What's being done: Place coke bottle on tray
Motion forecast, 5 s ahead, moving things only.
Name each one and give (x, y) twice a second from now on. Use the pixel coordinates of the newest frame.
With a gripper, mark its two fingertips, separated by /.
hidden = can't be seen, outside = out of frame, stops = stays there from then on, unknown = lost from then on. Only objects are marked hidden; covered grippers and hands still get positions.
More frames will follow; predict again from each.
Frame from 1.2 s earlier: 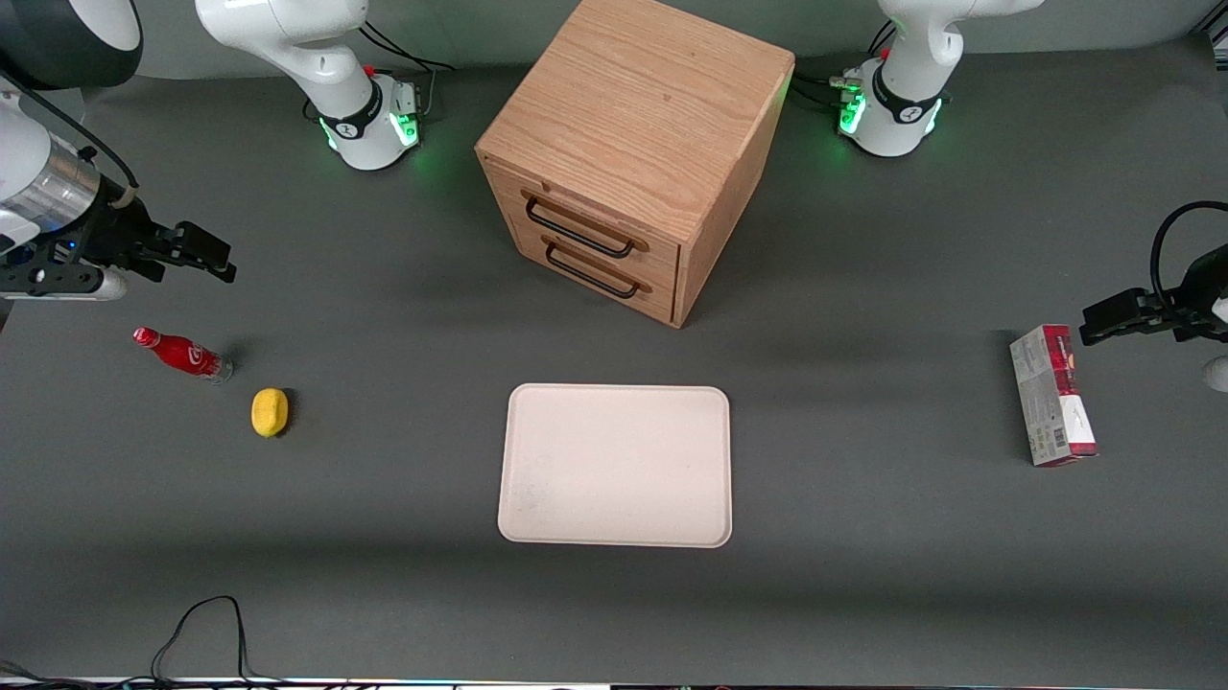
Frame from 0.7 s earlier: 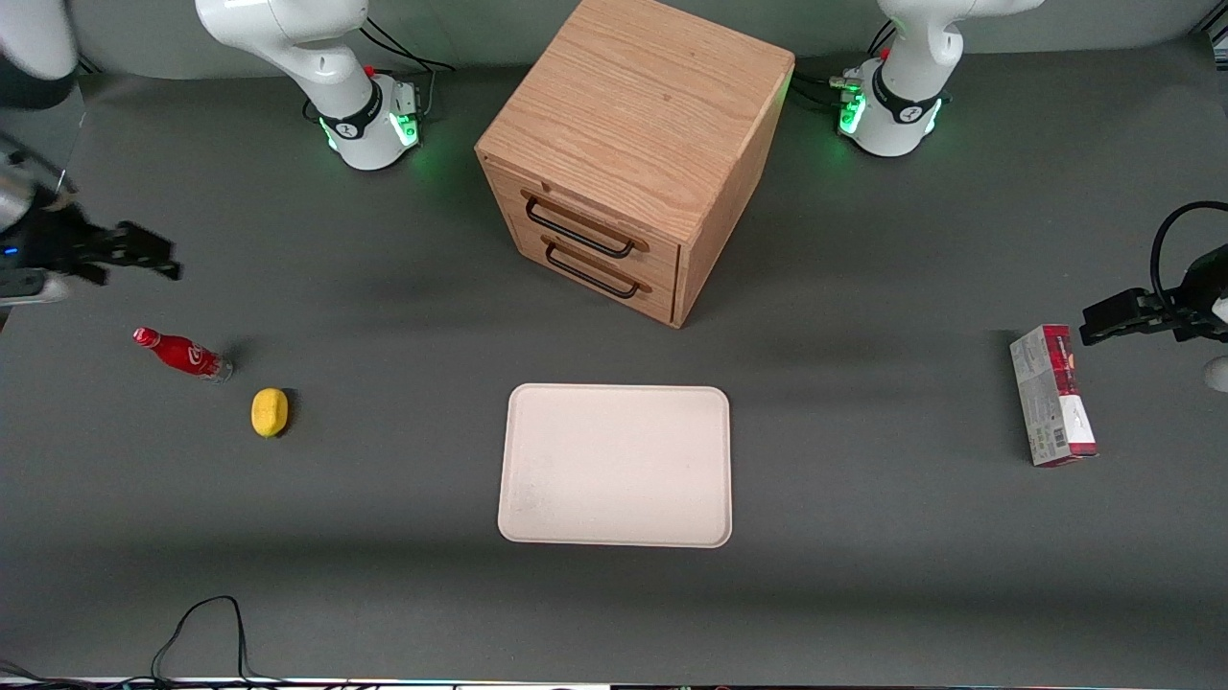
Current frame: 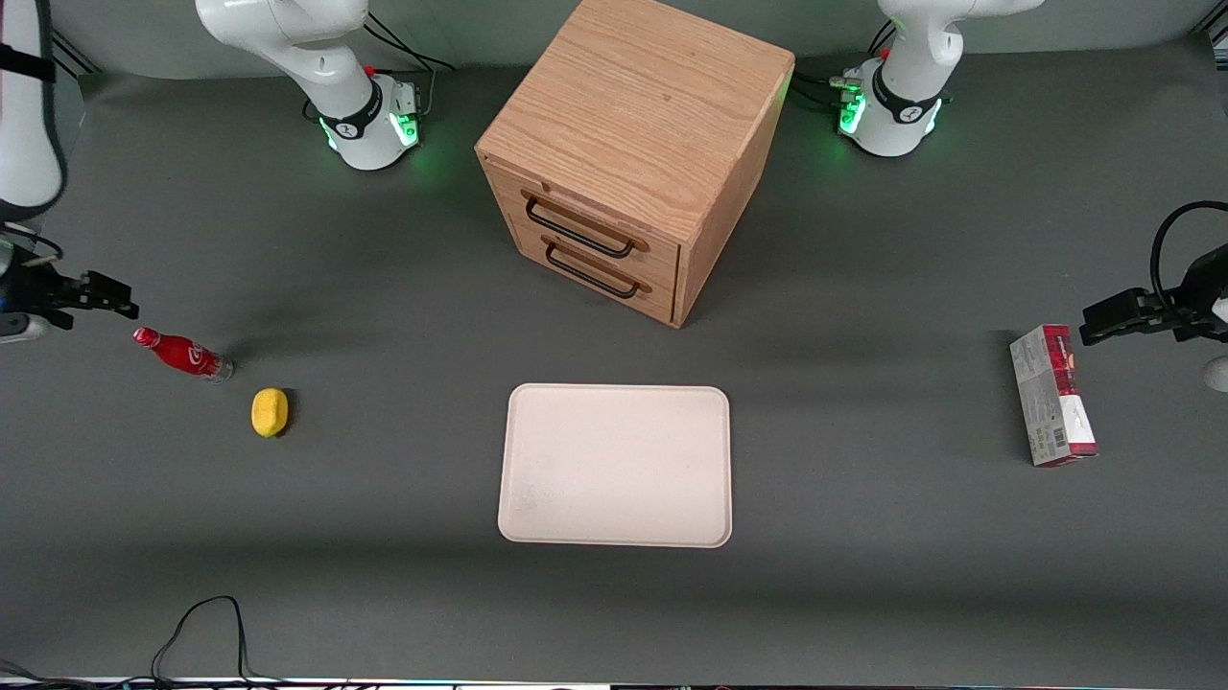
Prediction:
red coke bottle: (184, 355) (184, 355) (187, 358) (195, 369) (250, 367) (335, 366) (492, 426) (509, 462) (520, 485) stops
gripper: (75, 324)/(135, 315) (132, 343)/(183, 333) (149, 349)/(179, 343) (161, 364)/(179, 359) (164, 358)/(188, 352) (293, 357)/(318, 352) (464, 425)/(486, 420) (487, 468)/(508, 463) (499, 483)/(519, 478) (480, 489)/(531, 478) (402, 426)/(469, 424)

